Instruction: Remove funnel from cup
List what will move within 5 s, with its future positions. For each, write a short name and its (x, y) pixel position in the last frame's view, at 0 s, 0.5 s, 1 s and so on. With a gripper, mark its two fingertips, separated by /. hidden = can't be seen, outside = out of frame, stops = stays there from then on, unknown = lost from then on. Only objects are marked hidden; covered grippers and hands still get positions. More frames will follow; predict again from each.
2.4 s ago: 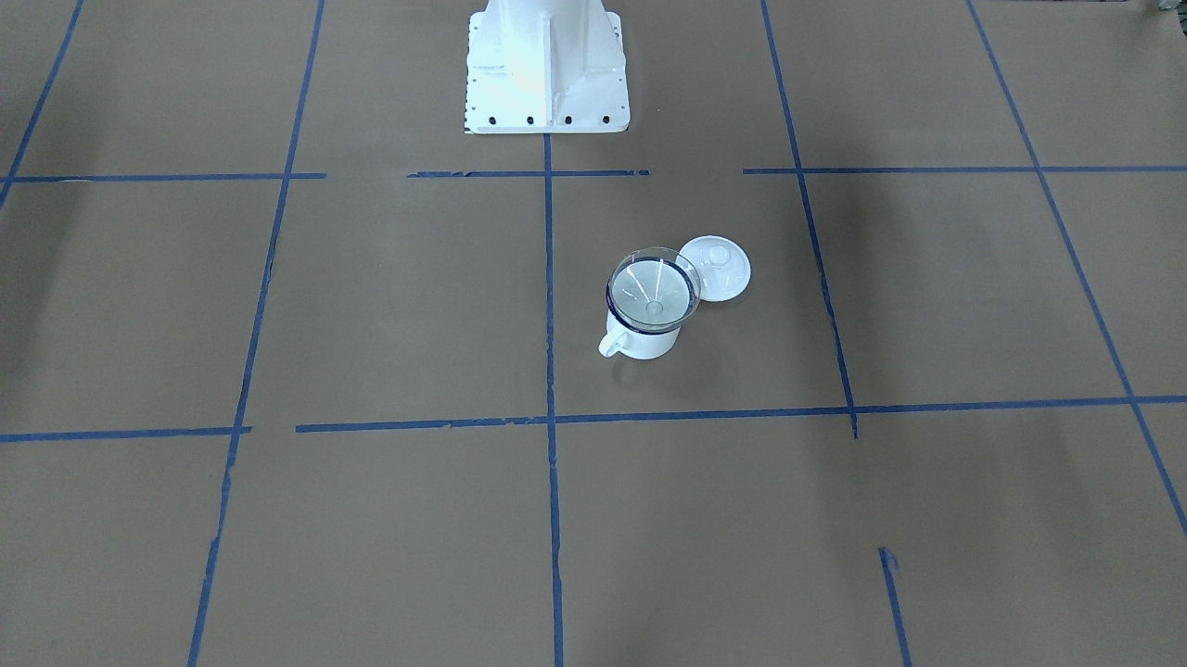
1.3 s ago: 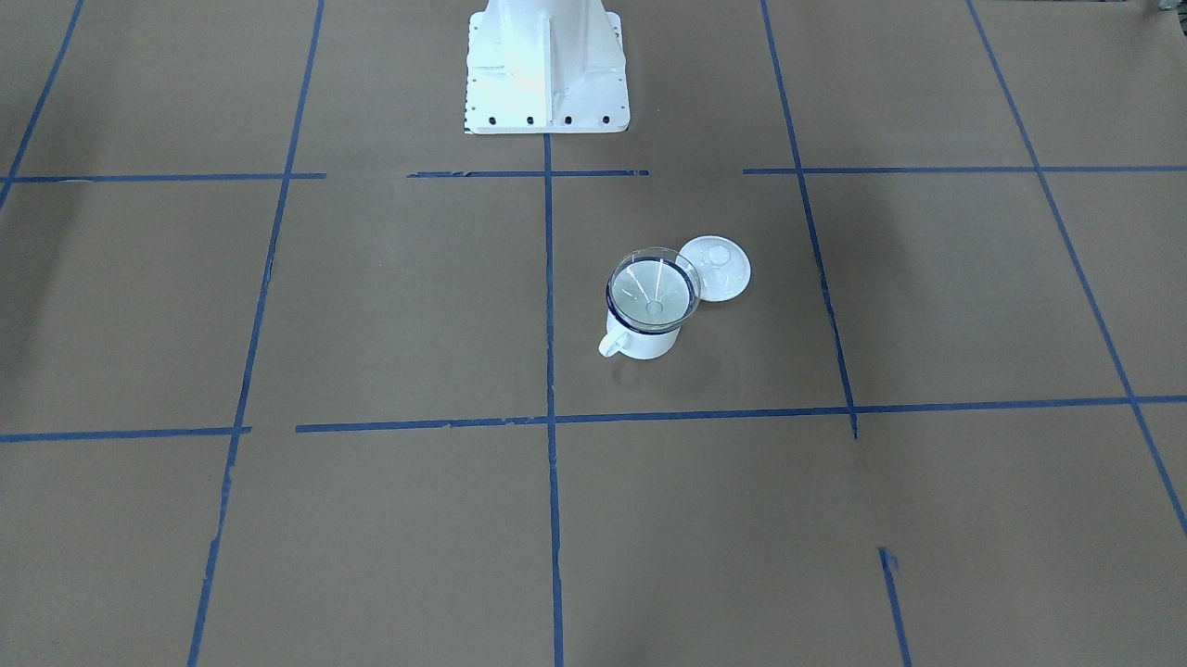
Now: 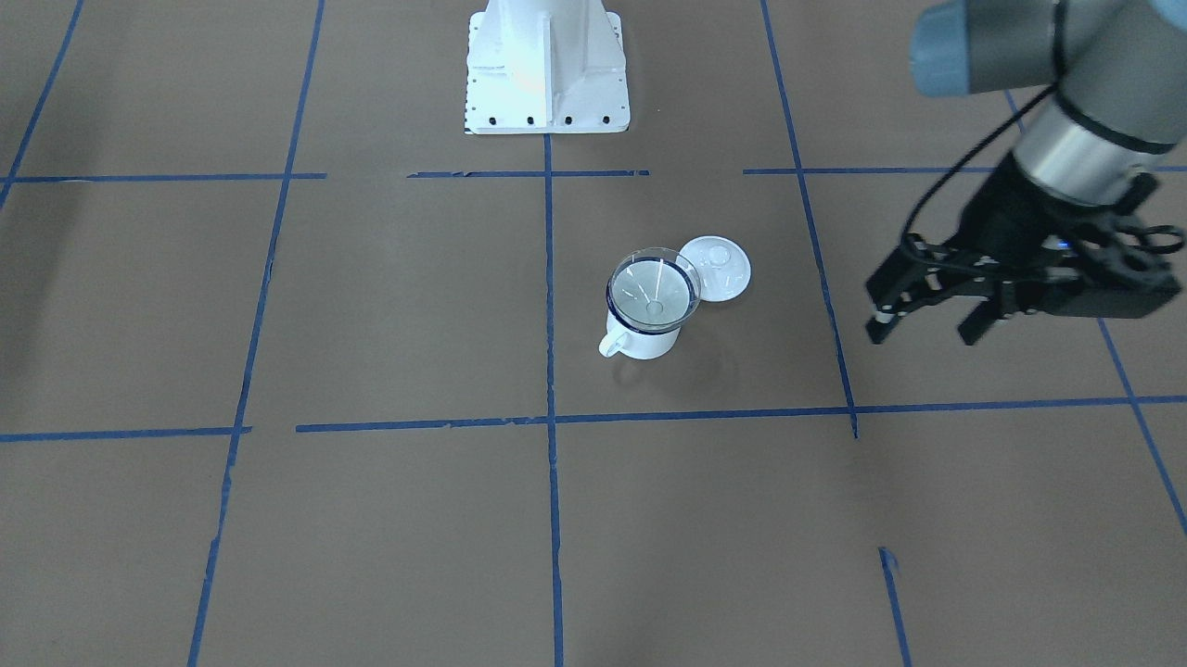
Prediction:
clear plastic funnel: (653, 296) (653, 296) (653, 296) (653, 296) (654, 296) (655, 296) (663, 282) (675, 266) (686, 250) (742, 336) (784, 436)
robot's left gripper: (962, 341)/(875, 338) (723, 319)/(648, 342) (657, 315)/(591, 341) (649, 313)/(594, 335) (635, 309)/(600, 323) (632, 309)/(614, 316) (628, 297)/(621, 300) (623, 281)/(620, 282) (623, 241)/(620, 242) (689, 328)/(686, 330) (811, 537)/(810, 540)

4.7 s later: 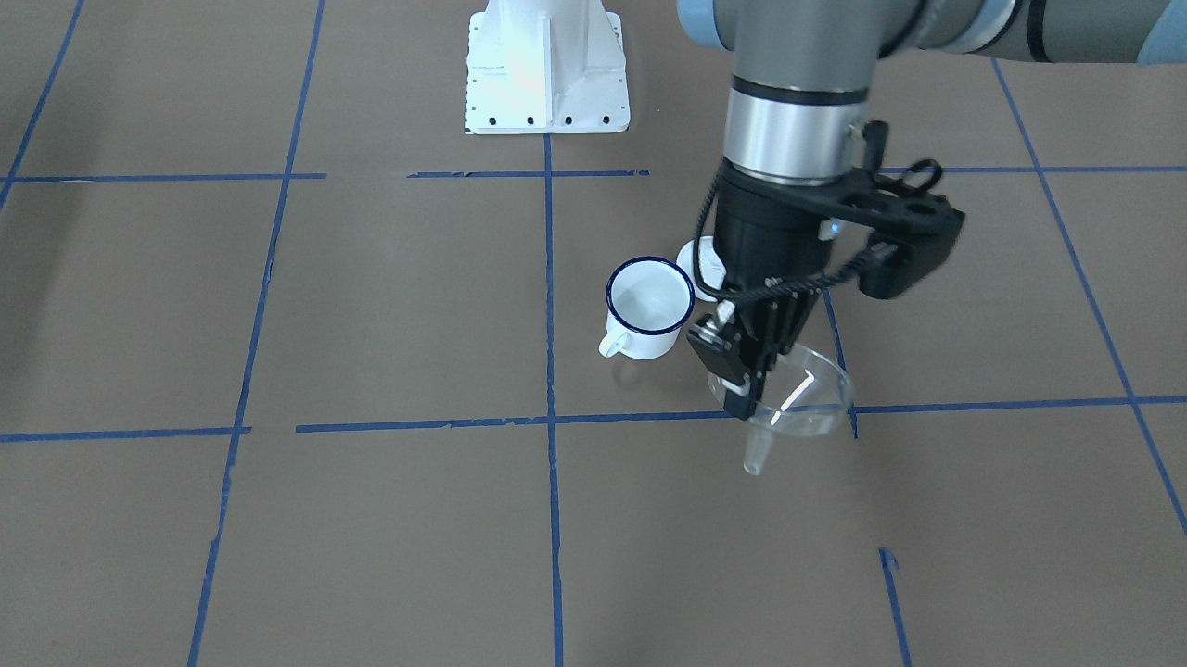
clear plastic funnel: (779, 402) (789, 466) (800, 531) (803, 567) stops
robot's left gripper: (742, 413)/(739, 415) (857, 605)/(856, 607) (818, 589)/(817, 591) (802, 580)/(802, 582) (804, 571)/(802, 584) (807, 503)/(774, 536) (849, 336)/(778, 350) (798, 257)/(726, 262) (755, 254)/(695, 256) (757, 272)/(700, 273) (751, 268)/(696, 268)

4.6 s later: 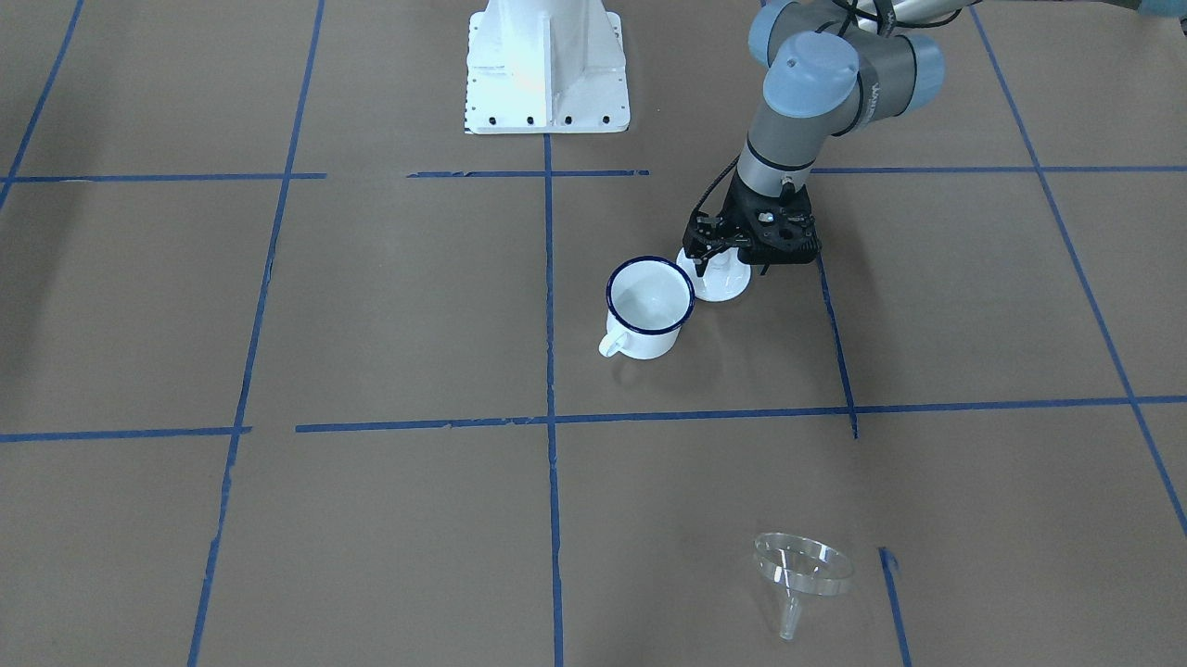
round white lid: (714, 269) (714, 269) (714, 269) (714, 269) (714, 265) (713, 254) (713, 243) (706, 242) (688, 264) (669, 286) (659, 296)
robot's left gripper: (758, 274)/(702, 275) (748, 265)/(693, 265) (739, 259)/(689, 258) (738, 259)/(693, 260) (739, 260)/(696, 262) (731, 260)/(704, 262) (729, 251)/(706, 252) (726, 216)/(701, 218) (695, 230)/(668, 235) (675, 273)/(648, 278) (673, 282)/(647, 287)

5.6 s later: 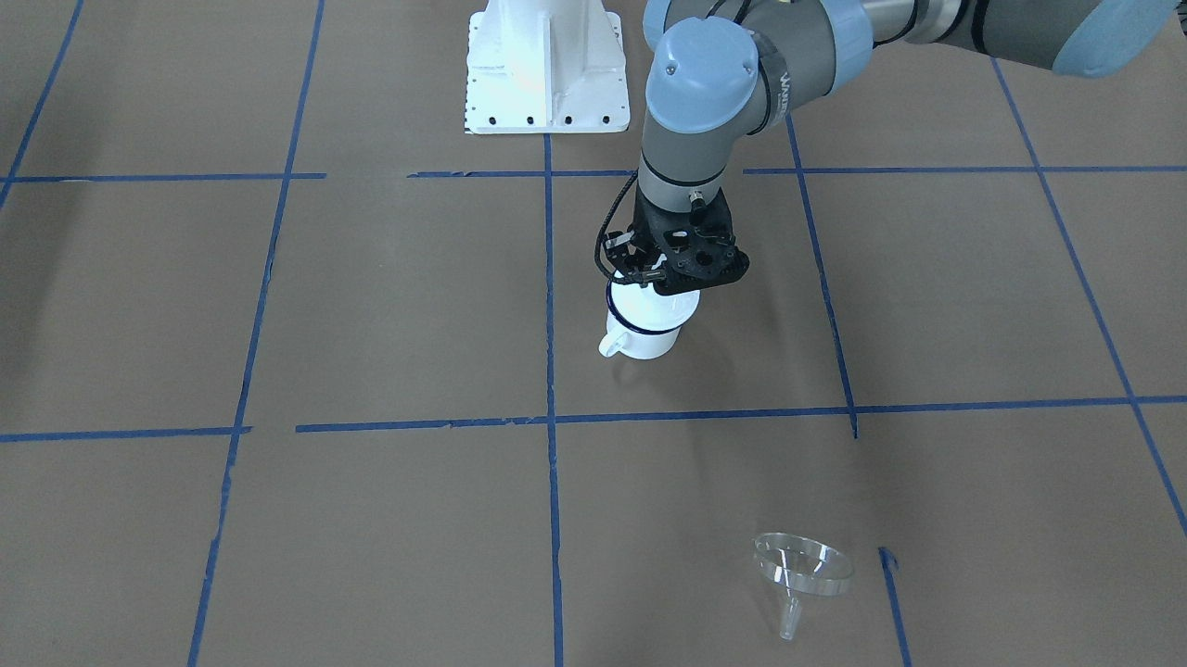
robot's left gripper: (671, 278)/(645, 284) (669, 277)/(643, 282) (665, 272)/(639, 277) (666, 272)/(640, 276) (682, 265)/(625, 276) (732, 257)/(657, 265) (979, 296)/(889, 285) outside outside stops

